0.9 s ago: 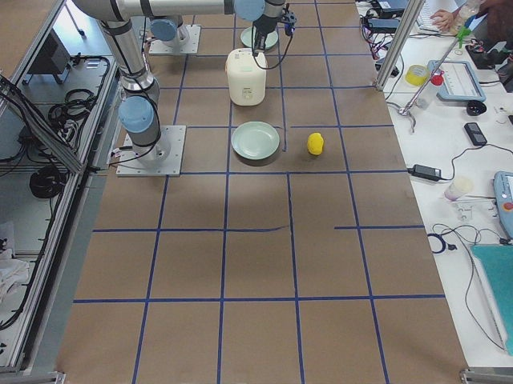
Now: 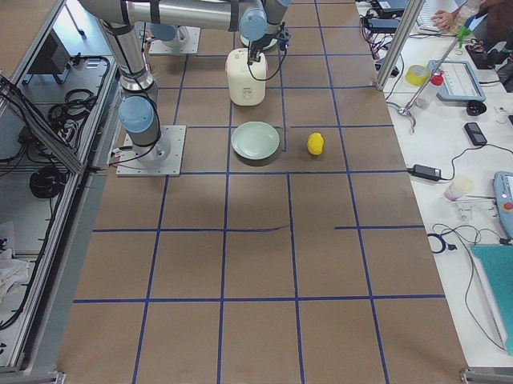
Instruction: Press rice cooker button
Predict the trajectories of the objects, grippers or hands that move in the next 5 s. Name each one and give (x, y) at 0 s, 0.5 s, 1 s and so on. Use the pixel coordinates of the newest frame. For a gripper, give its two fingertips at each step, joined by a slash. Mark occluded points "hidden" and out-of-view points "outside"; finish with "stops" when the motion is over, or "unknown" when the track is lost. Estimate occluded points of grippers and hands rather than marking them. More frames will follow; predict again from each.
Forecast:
white rice cooker: (246, 77) (246, 77) (246, 77) (246, 77) (246, 77) (246, 74) (246, 67) (245, 62) stops
black robot gripper: (249, 64)/(252, 64) (248, 66)/(250, 66) (247, 68)/(249, 68) (246, 68)/(249, 68) (247, 66)/(250, 66) (252, 61)/(255, 61) (263, 52)/(265, 52) (272, 46)/(275, 46) (277, 55)/(279, 55) (280, 62)/(282, 62) (279, 65)/(281, 65)

